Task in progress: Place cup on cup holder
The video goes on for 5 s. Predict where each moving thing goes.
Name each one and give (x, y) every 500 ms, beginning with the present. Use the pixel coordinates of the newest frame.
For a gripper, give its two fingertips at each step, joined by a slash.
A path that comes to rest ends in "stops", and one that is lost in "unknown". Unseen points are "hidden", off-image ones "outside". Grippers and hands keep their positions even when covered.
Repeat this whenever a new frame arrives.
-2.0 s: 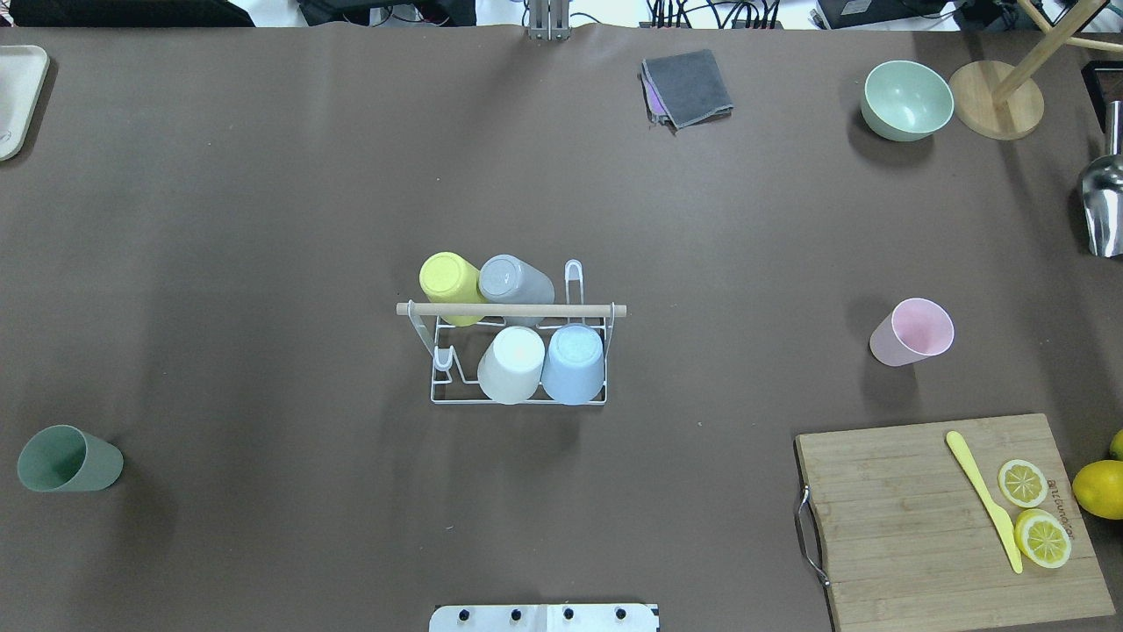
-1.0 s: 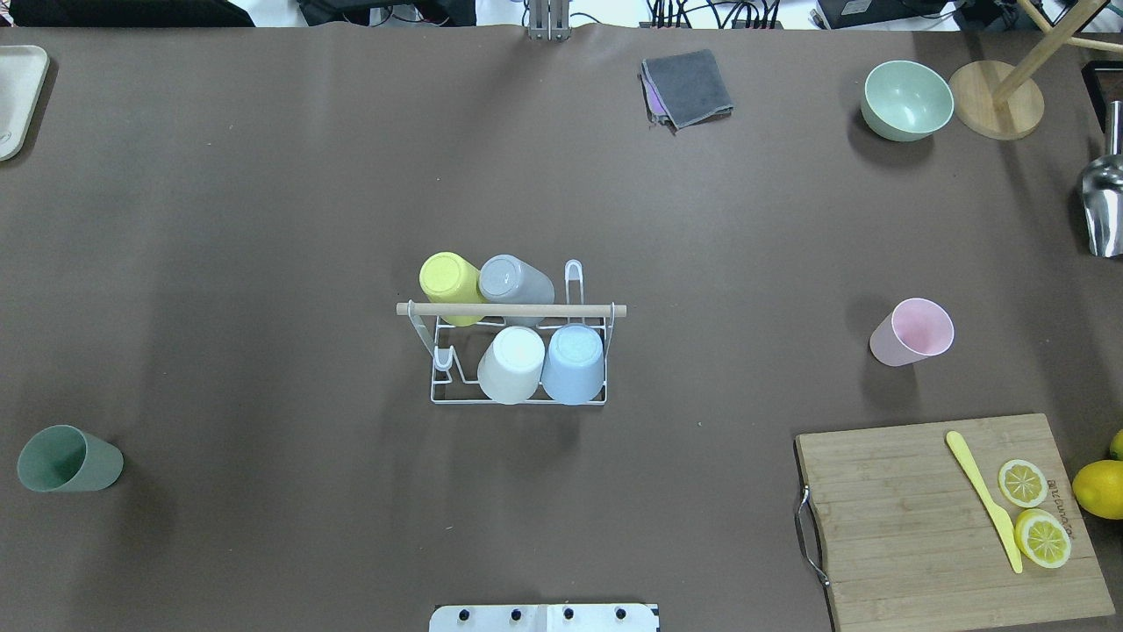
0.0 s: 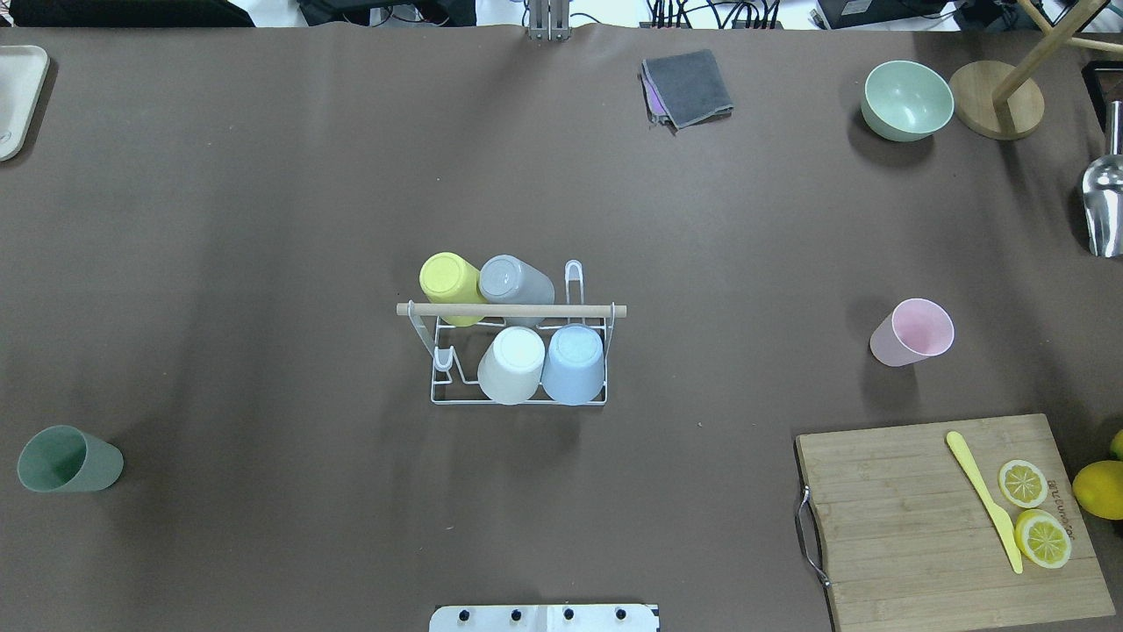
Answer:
robot's left gripper: outside outside outside outside outside outside/(50, 108) (43, 153)/(120, 161) (64, 202)/(143, 211) (65, 259)/(145, 271) (55, 309)/(134, 327) (64, 357)/(139, 377)
robot's right gripper: outside (1057, 241)/outside (978, 227)/(1045, 233) (916, 247)/(978, 252) (874, 263)/(934, 263) (865, 277)/(925, 278) (861, 300)/(921, 300) (859, 320)/(917, 319) (863, 331)/(921, 331) (861, 343)/(918, 342) (866, 346)/(917, 346)

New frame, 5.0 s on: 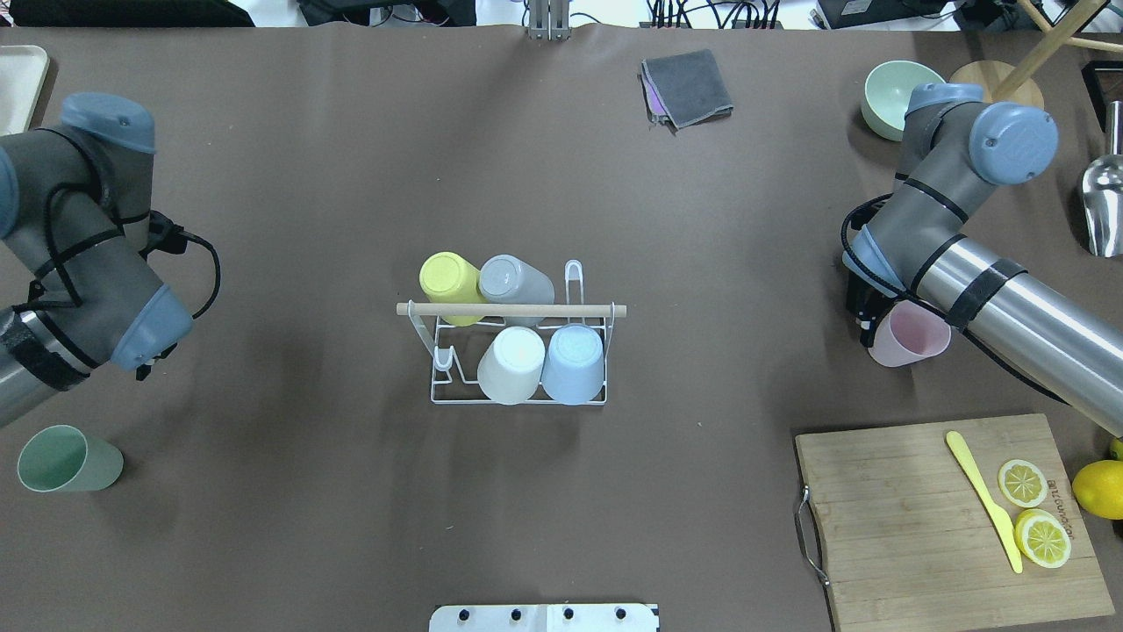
pink cup: (912, 332) (912, 326) (911, 319) (926, 271) (956, 210) (944, 190) (936, 175) (939, 174) (939, 162) (933, 149) (906, 133)
robot's left gripper: (65, 354)/(140, 375) (52, 396)/(126, 418) (54, 410)/(127, 434) (56, 415)/(129, 439) (54, 423)/(127, 447) (50, 431)/(123, 455) (35, 441)/(108, 466) (32, 447)/(103, 472) (41, 456)/(97, 475) (46, 456)/(99, 475) (46, 447)/(100, 463)
robot's right gripper: (865, 346)/(917, 346) (873, 343)/(918, 344) (870, 327)/(914, 329) (891, 272)/(934, 277) (910, 219)/(947, 226) (904, 184)/(935, 191) (894, 175)/(915, 184) (904, 170)/(910, 182) (915, 150)/(901, 159) (908, 128)/(875, 132) (900, 119)/(853, 111)

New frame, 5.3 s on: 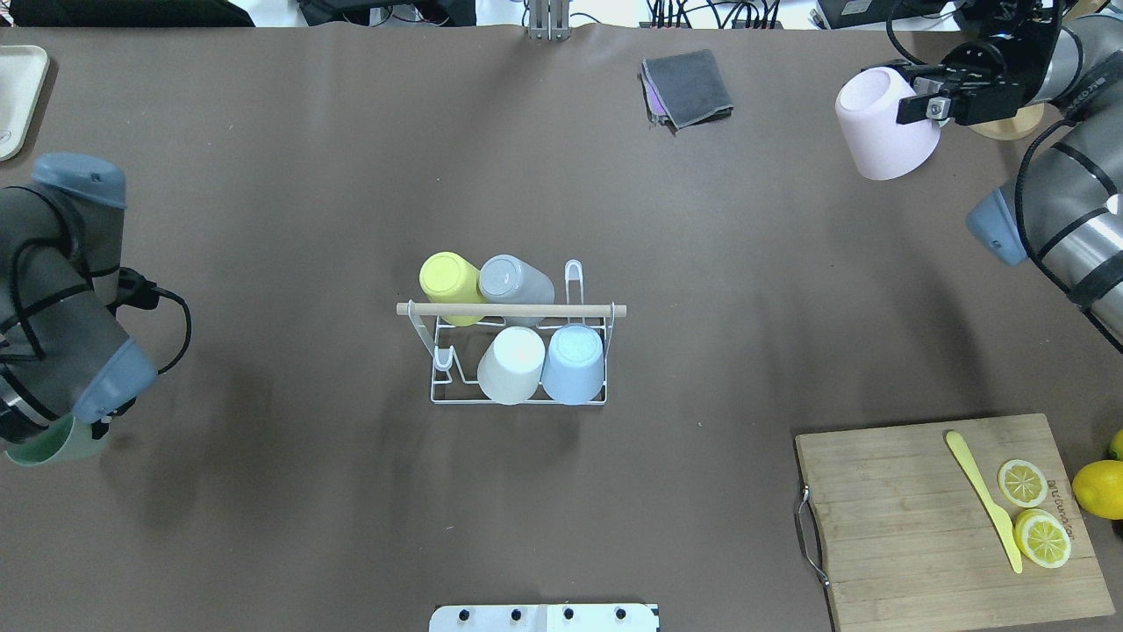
pink cup: (886, 123) (826, 118) (772, 118) (723, 135) (648, 167) (613, 194) (599, 227) (588, 255) (583, 255) (593, 228) (596, 206)
green cup: (54, 432) (41, 323) (36, 230) (57, 174) (114, 108) (125, 58) (150, 28) (179, 5) (218, 4) (303, 80) (372, 187)
robot's left gripper: (39, 422)/(95, 436) (31, 327)/(88, 335) (8, 215)/(67, 221) (53, 155)/(108, 157) (98, 98)/(149, 94) (114, 52)/(157, 41) (125, 2)/outside outside outside (299, 74)/(327, 78) (357, 179)/(390, 191)
robot's right gripper: (890, 114)/(839, 97) (845, 105)/(792, 74) (782, 123)/(737, 82) (716, 144)/(675, 100) (656, 178)/(616, 132) (620, 212)/(583, 161) (606, 246)/(572, 196) (595, 273)/(562, 224) (588, 273)/(558, 221) (608, 236)/(580, 183) (597, 227)/(570, 174)

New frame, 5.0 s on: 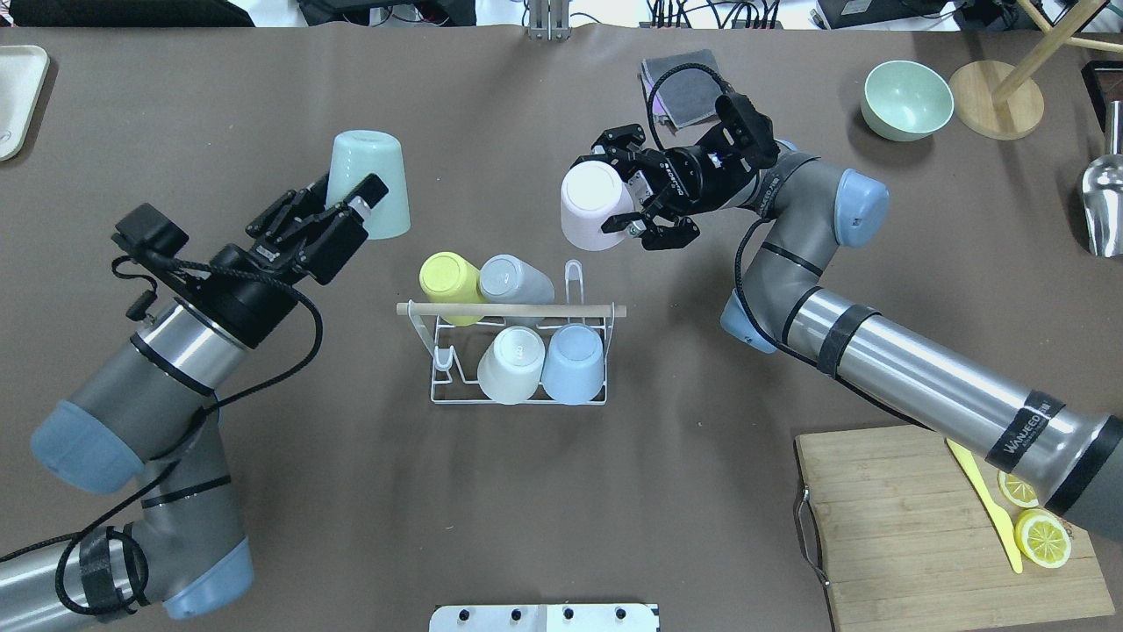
pink cup: (597, 205) (583, 213) (577, 284) stops
green cup: (370, 184) (403, 234) (442, 295) (436, 300) (432, 313) (430, 318) (428, 321) (425, 320) (448, 360) (450, 369) (449, 369)
robot's left gripper: (354, 174)/(387, 185) (408, 247)/(443, 260) (422, 280)/(458, 295) (413, 287)/(447, 301) (411, 297)/(445, 311) (413, 303)/(447, 315) (409, 307)/(444, 319) (404, 304)/(442, 317) (399, 307)/(452, 325) (385, 285)/(440, 301) (338, 202)/(406, 225)
robot's right gripper: (599, 226)/(571, 173) (582, 239)/(554, 186) (594, 251)/(554, 181) (622, 225)/(583, 156) (718, 161)/(671, 108) (798, 159)/(748, 127) (909, 186)/(854, 177) (945, 217)/(904, 222) (965, 232)/(941, 251) (995, 280)/(994, 298) (1047, 315)/(1067, 318)

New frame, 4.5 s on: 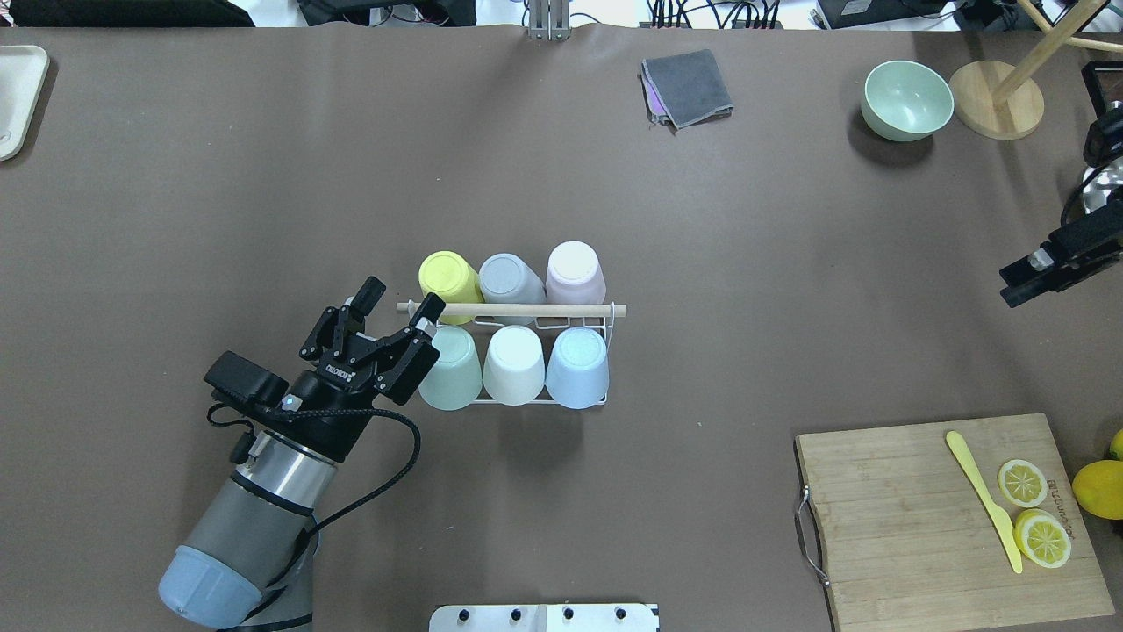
robot's left gripper: (382, 278)/(438, 295) (331, 195)/(400, 220) (266, 168)/(333, 199) (221, 149)/(282, 177) (166, 147)/(226, 168) (122, 179)/(181, 191) (57, 197)/(120, 209) outside/(25, 235) outside outside outside
robot's right gripper: (1000, 285)/(1001, 301) (1053, 317)/(1075, 319) (1110, 314)/outside outside outside outside outside outside outside outside outside

